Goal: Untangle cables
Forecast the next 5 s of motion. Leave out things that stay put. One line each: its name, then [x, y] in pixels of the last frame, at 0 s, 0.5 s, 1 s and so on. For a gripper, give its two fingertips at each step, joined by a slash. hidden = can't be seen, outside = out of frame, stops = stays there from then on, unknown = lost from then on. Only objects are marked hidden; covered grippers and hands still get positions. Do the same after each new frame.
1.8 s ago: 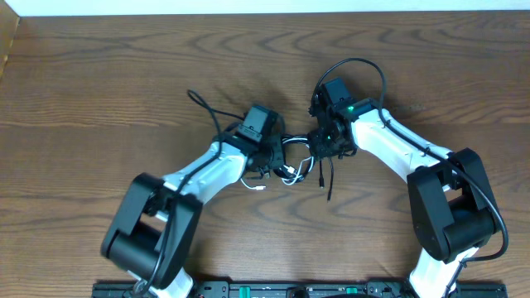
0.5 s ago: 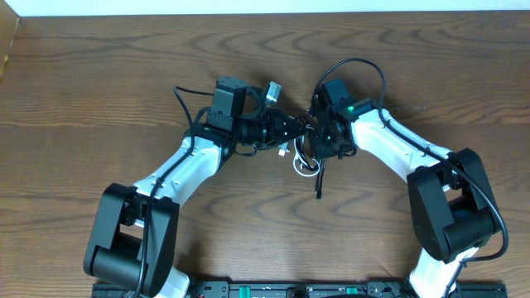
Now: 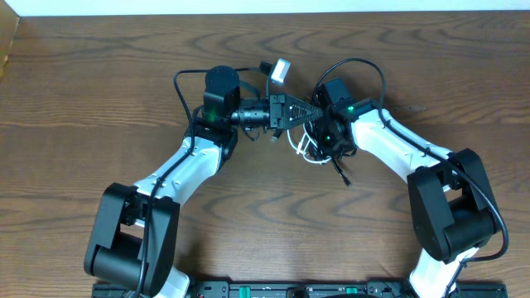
white cable: [306, 145] [298, 151] [291, 156] [290, 155] [290, 155] [290, 155] [290, 155] [291, 155] [293, 157] stops
black cable: [315, 142] [302, 141] [291, 140] stops
black USB cable: [316, 147] [306, 153] [298, 158] [298, 159] stops
robot's left gripper: [322, 112]/[323, 112] [311, 107]/[314, 105] [297, 126]/[306, 118] [236, 159]/[257, 149] [256, 148]/[262, 145] [267, 153]/[284, 150] [267, 147]/[284, 145] [267, 149]/[285, 147] [271, 154]/[291, 155] [302, 140]/[308, 141] [291, 144]/[300, 145]

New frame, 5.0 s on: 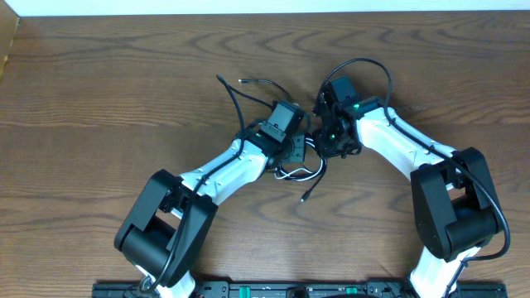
white cable: [295, 157] [288, 156] [279, 155] [269, 158] [278, 162] [276, 162] [272, 159] [273, 157] [263, 165] [245, 178] [246, 180]
black cable: [291, 137] [283, 132] [271, 130] [256, 133] [259, 138] [257, 139] [253, 137] [255, 136] [254, 144] [248, 155] [250, 156]
black USB cable: [300, 162] [293, 159] [285, 156] [281, 152] [287, 157] [285, 157] [281, 155] [280, 156] [269, 168] [252, 182] [253, 184]
robot's left gripper: [291, 144]/[300, 145] [281, 141]/[292, 142] [258, 145]/[270, 143] [257, 153]/[270, 150] [286, 168]/[298, 168] [275, 169]/[289, 168] [258, 169]/[272, 165] [235, 164]/[250, 161] [244, 139]/[259, 136] [229, 135]/[244, 131] [217, 158]/[226, 155]
robot's right gripper: [319, 151]/[328, 149] [309, 155]/[325, 151] [312, 159]/[328, 155] [329, 158]/[352, 151] [320, 160]/[340, 153] [304, 153]/[323, 146] [288, 140]/[303, 132] [302, 142]/[306, 141] [292, 173]/[295, 173] [275, 192]/[279, 191] [262, 159]/[274, 152]

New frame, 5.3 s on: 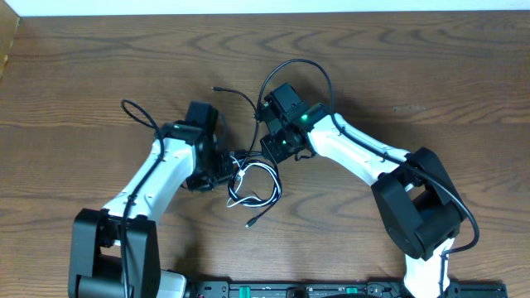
white cable: [248, 180] [249, 180] [249, 180] [242, 174] [232, 164] [233, 158] [231, 155] [231, 153] [229, 154] stops
black cable: [250, 156] [250, 156] [250, 156] [246, 150] [245, 143] [247, 138] [248, 135] [254, 134] [251, 134] [247, 133] [243, 133]
black USB cable: [253, 184] [253, 184] [253, 184] [243, 177] [230, 168] [231, 163] [230, 160] [229, 158] [226, 159] stops
robot's left gripper: [220, 185]/[229, 182] [221, 188]/[233, 184] [221, 190]/[234, 186] [213, 172]/[228, 168] [212, 150]/[228, 148] [202, 152]/[218, 148] [198, 153]/[213, 147] [194, 153]/[210, 147] [199, 150]/[210, 146] stops
robot's right gripper: [264, 155]/[275, 148] [256, 167]/[270, 156] [254, 160]/[264, 152] [253, 158]/[270, 146] [257, 157]/[274, 142] [266, 152]/[289, 141] [287, 154]/[313, 146] [315, 158]/[346, 151] [307, 147]/[333, 141] [280, 150]/[302, 144] [263, 160]/[286, 154]

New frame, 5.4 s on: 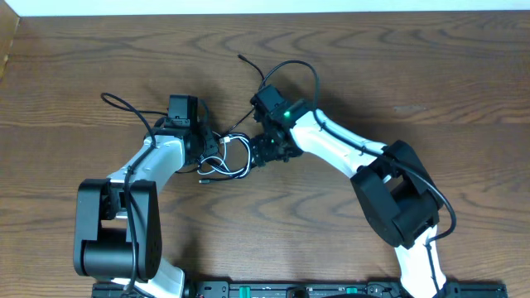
white cable: [225, 156] [224, 156] [224, 156] [224, 156] [229, 155] [234, 154] [238, 152] [241, 151] [242, 156] stops
black cable: [240, 132] [238, 132] [238, 132] [238, 132] [240, 132] [242, 131] [244, 129] [246, 129] [250, 136] [253, 141] [253, 141]
black USB cable: [222, 160] [221, 160] [220, 161] [220, 160] [223, 159] [225, 158] [229, 157] [232, 157] [232, 162] stops
robot's left gripper: [200, 150]/[211, 146] [200, 150]/[211, 146] [200, 150]/[211, 146] [200, 150]/[211, 146] [200, 150]/[211, 146] [200, 150]/[213, 145] [199, 150]/[216, 144] [198, 149]/[218, 142] [197, 133]/[211, 126] [208, 161]/[222, 154] [221, 162]/[224, 161]
robot's right gripper: [256, 159]/[281, 153] [251, 156]/[276, 149] [249, 150]/[274, 144] [260, 152]/[287, 143] [279, 140]/[309, 135] [286, 139]/[298, 137] [292, 139]/[292, 139] [298, 150]/[298, 150] [286, 160]/[286, 160] stops

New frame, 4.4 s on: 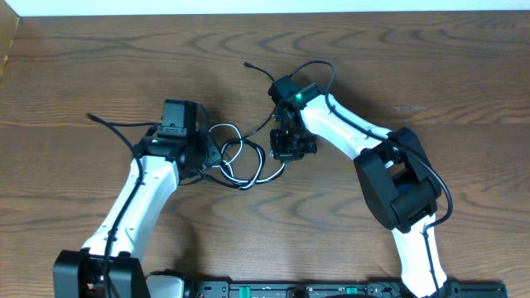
white cable: [243, 160] [244, 160] [244, 160] [244, 160] [245, 159] [246, 151] [239, 134] [237, 125] [240, 126] [244, 125] [246, 125]
black cable: [253, 141] [253, 141] [253, 141] [253, 141] [253, 141] [256, 137] [255, 120] [256, 112] stops
black USB cable: [233, 166] [233, 166] [233, 166] [233, 166] [234, 168] [235, 159] [228, 140] [227, 135] [231, 134] [236, 133] [238, 132]
robot's left gripper: [205, 161]/[219, 154] [216, 165]/[226, 161] [217, 157]/[230, 151] [216, 166]/[228, 160] [224, 167]/[226, 166] [226, 157]/[228, 156] [219, 129]/[220, 128] [228, 118]/[229, 118] stops
robot's right gripper: [284, 162]/[284, 162] [284, 162]/[284, 162] [282, 161]/[282, 161] [282, 161]/[282, 161] [283, 161]/[283, 161] [278, 166]/[278, 166] [270, 155]/[270, 155] [248, 140]/[248, 140] [254, 143]/[257, 144] [265, 131]/[273, 136] [269, 126]/[275, 132]

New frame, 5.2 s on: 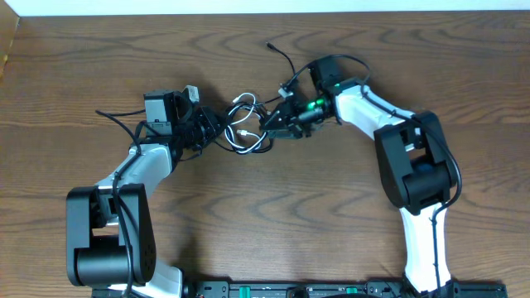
robot's left gripper: [230, 119]/[231, 118] [230, 118]/[231, 118] [229, 119]/[230, 118] [230, 122]/[231, 121] [226, 142]/[234, 134] [236, 165]/[246, 158] [232, 155]/[241, 148] [232, 148]/[236, 145] [234, 139]/[235, 138] [221, 118]/[221, 117] [207, 115]/[207, 114]
robot's right gripper: [261, 130]/[266, 135] [254, 132]/[254, 133] [261, 137]/[261, 137] [265, 144]/[265, 144] [259, 137]/[259, 137] [255, 139]/[255, 139] [254, 141]/[254, 141] [255, 141]/[255, 141] [257, 141]/[257, 141] [264, 136]/[264, 136] [287, 124]/[287, 124]

